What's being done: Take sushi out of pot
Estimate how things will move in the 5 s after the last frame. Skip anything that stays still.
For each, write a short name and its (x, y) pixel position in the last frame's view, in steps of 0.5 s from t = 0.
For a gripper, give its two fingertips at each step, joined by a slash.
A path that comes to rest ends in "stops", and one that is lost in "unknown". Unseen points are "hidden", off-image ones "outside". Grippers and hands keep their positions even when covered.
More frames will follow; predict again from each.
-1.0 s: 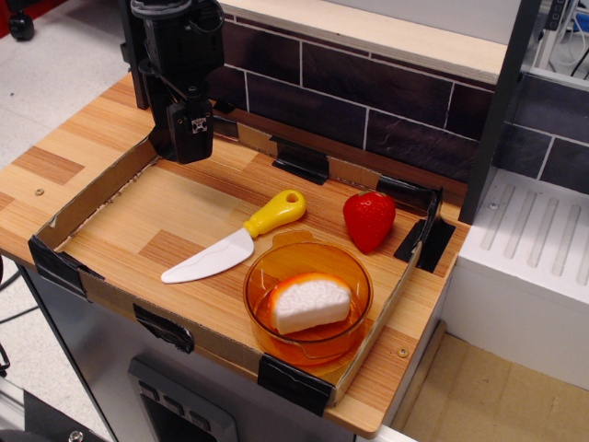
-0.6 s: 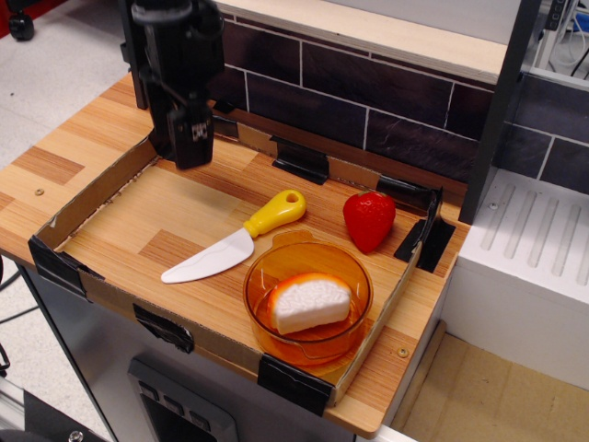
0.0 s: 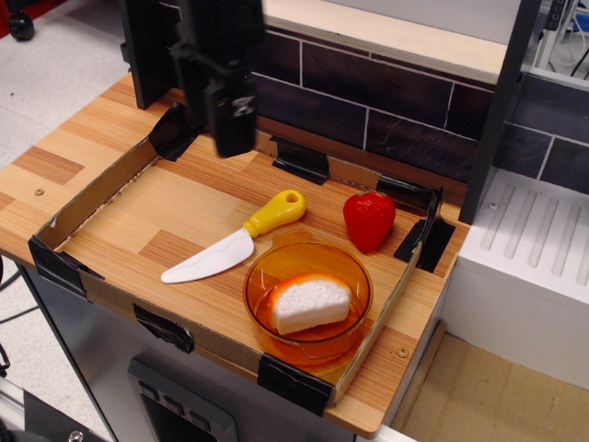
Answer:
white and orange toy sushi: (311, 303) (311, 303) (311, 303) (311, 303) (311, 303) (312, 297) (318, 288) (283, 164) (231, 132) (207, 146) (201, 163)
black robot gripper: (237, 152)/(201, 122) (299, 216)/(263, 169) (329, 275)/(294, 217) (329, 302)/(298, 244) (324, 320)/(294, 262) (321, 327)/(292, 274) (318, 310)/(294, 270) (285, 180)/(254, 151) (237, 142)/(204, 121) (210, 157)/(185, 138) (204, 173)/(180, 154)

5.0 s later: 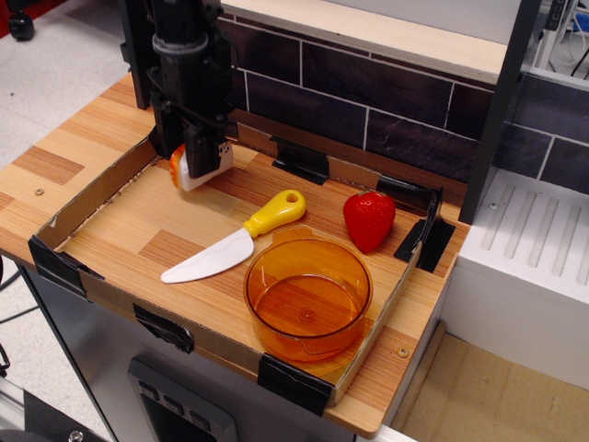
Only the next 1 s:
black robot gripper: (204, 173)/(180, 154) (213, 162)/(173, 139) (219, 96)/(175, 74)

